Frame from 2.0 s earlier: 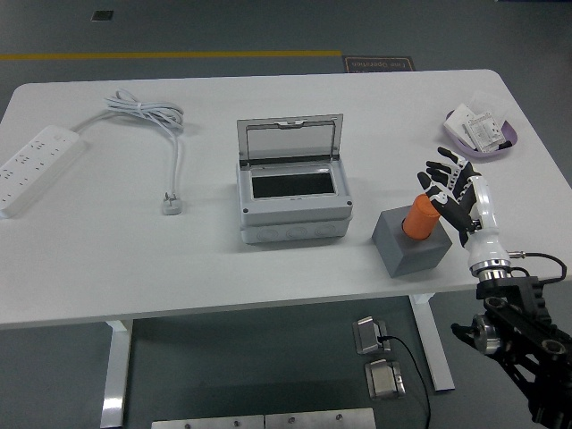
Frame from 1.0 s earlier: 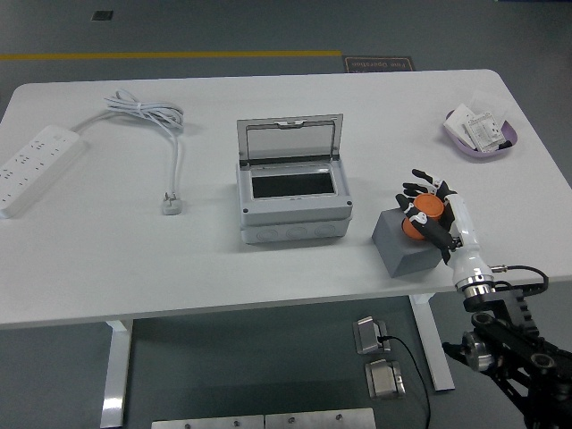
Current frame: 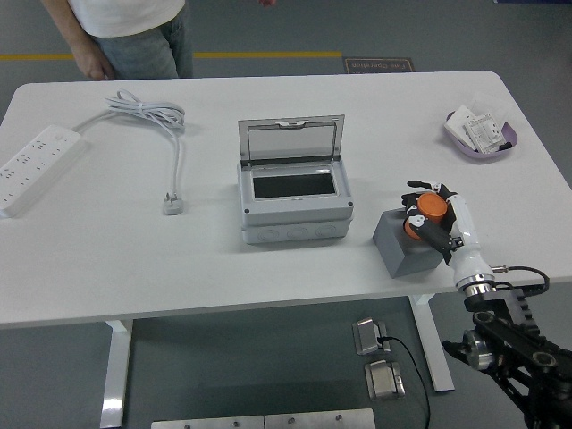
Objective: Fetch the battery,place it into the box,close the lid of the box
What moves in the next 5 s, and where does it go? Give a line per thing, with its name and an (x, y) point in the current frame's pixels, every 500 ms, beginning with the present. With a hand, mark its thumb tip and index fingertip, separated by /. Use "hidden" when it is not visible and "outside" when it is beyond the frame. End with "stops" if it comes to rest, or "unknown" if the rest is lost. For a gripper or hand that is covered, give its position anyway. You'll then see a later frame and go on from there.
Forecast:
orange cylindrical battery: (425, 216) (424, 213) (401, 178) (342, 162) (301, 169) (294, 167) (301, 176) (304, 177) (300, 186) stops
black and white robot hand: (408, 211)/(408, 183) (407, 206)/(405, 185) (383, 175)/(378, 156) (322, 171)/(313, 154) (282, 184)/(271, 170) (275, 181)/(265, 172) (282, 190)/(272, 181) (283, 190)/(272, 181) (261, 191)/(263, 169) (248, 163)/(256, 136) (247, 121)/(259, 95)
human hand on the left: (113, 77)/(104, 85) (148, 76)/(139, 83) (206, 61)/(207, 84) (252, 115)/(254, 131) (232, 139)/(249, 151) stops
human hand on the right: (261, 2)/(267, 5) (284, 59)/(290, 64) (310, 78)/(318, 90) (295, 102)/(299, 121) (290, 121)/(297, 144) (290, 116)/(297, 145) (290, 114)/(297, 150) stops

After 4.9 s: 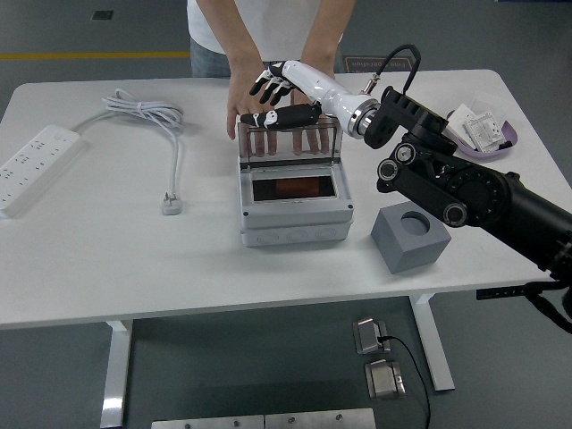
transparent box lid: (290, 143) (290, 143) (290, 150) (291, 162) (293, 179) stops
black and white robot hand: (240, 119)/(251, 92) (277, 127)/(289, 105) (285, 150)/(296, 128) (275, 171)/(283, 146) (270, 190)/(278, 164) (289, 171)/(297, 145) (332, 147)/(341, 120) (379, 134)/(383, 112) (415, 114)/(399, 103) (465, 88)/(424, 91) (488, 76)/(440, 82)
human hand on the left: (231, 138)/(247, 156) (231, 138)/(247, 156) (232, 138)/(247, 153) (232, 138)/(247, 154) (232, 138)/(248, 156) (199, 76)/(192, 90) (116, 15)/(110, 24) outside outside outside outside
human hand on the right: (292, 112)/(298, 153) (292, 112)/(298, 153) (292, 112)/(298, 147) (292, 112)/(298, 141) (292, 112)/(296, 139) (287, 117)/(296, 150) (169, 81)/(175, 93) outside outside outside outside

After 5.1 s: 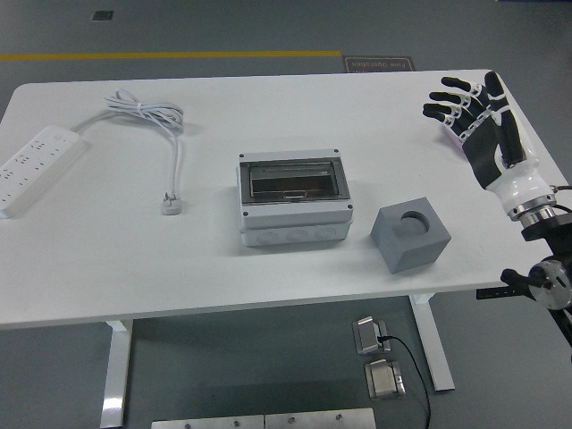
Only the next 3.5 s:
black and white robot hand: (491, 74)/(442, 80) (511, 65)/(460, 71) (527, 62)/(477, 65) (528, 62)/(479, 66) (498, 69)/(455, 73) (448, 85)/(415, 91) (430, 96)/(400, 101) (438, 90)/(405, 96)

